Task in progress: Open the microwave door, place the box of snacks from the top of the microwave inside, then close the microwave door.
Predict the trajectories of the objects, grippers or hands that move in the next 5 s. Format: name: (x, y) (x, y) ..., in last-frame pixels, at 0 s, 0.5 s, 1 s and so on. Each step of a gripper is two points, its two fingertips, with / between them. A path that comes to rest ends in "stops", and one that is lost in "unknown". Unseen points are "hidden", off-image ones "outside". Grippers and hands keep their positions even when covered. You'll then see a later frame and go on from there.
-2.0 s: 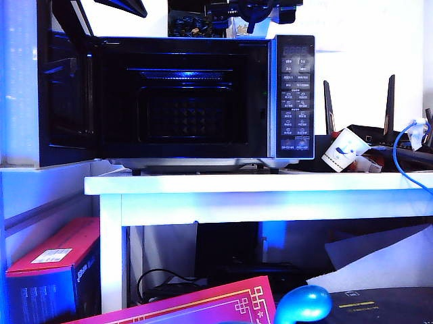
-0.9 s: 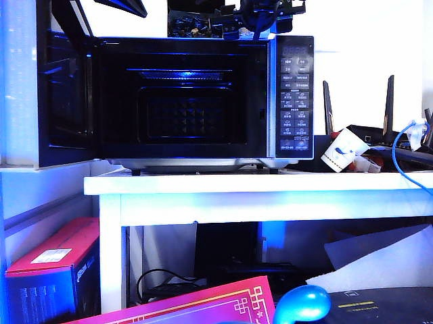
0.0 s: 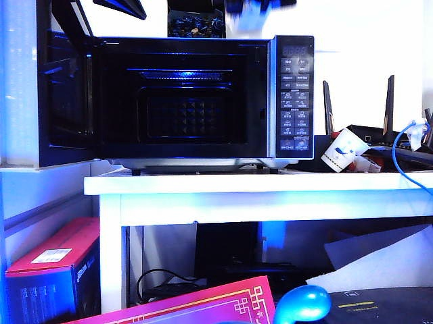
white snack box with clear lid: (248, 11) (234, 1) (224, 9) hidden hidden (218, 10) (215, 33) (211, 73) (208, 104) (204, 109) (200, 109)
right gripper: (260, 13)/(256, 3) outside (219, 2)/(214, 0) outside outside outside (213, 17)/(207, 10) (202, 51)/(197, 44) (195, 83)/(191, 76) (189, 88)/(185, 81) (186, 90)/(182, 84)

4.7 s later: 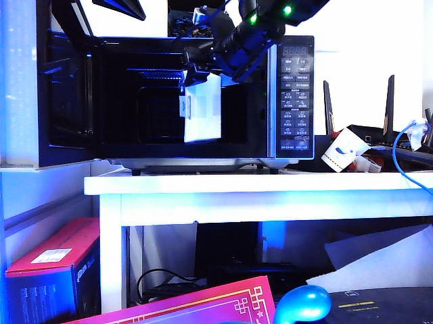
white snack box with clear lid: (202, 107) (198, 111) (195, 115) (193, 118) (194, 120) (192, 126) (189, 131) (188, 127) (189, 129) (188, 131) (187, 131)
right gripper: (186, 86)/(183, 80) (186, 94)/(182, 87) (185, 102)/(180, 95) (186, 107)/(180, 100) (187, 108)/(181, 101) (187, 123)/(182, 113) (186, 139)/(184, 126) (183, 130)/(183, 118) (185, 122)/(186, 114) (187, 125)/(186, 120) (189, 136)/(187, 130)

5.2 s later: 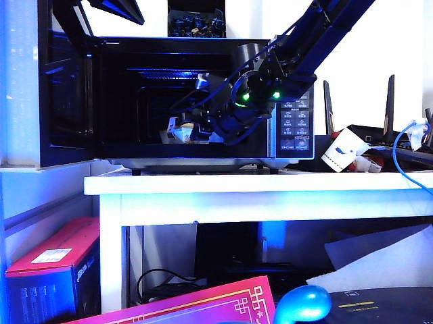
black microwave door: (51, 81) (51, 81) (51, 81) (51, 81) (51, 81) (51, 81) (51, 81) (51, 81) (51, 81) (119, 81) (167, 84)
left gripper: (141, 24)/(144, 21) (140, 21)/(143, 18) outside outside outside outside outside outside outside outside (143, 3)/(147, 0)
right gripper: (191, 138)/(189, 132) (187, 122)/(185, 117) (192, 113)/(191, 107) (193, 119)/(191, 114) (188, 131)/(186, 126) (189, 125)/(187, 120) (206, 82)/(202, 77) outside outside outside outside

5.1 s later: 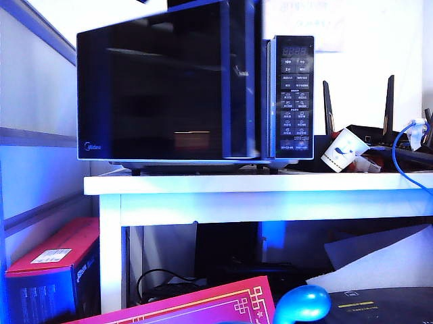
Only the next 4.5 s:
black microwave door: (170, 85) (175, 89) (178, 93) (178, 94) stops
left gripper: (143, 3)/(147, 0) (172, 23)/(176, 20) (205, 37)/(209, 33) (224, 40)/(228, 37) (214, 50)/(219, 47) outside outside outside outside outside

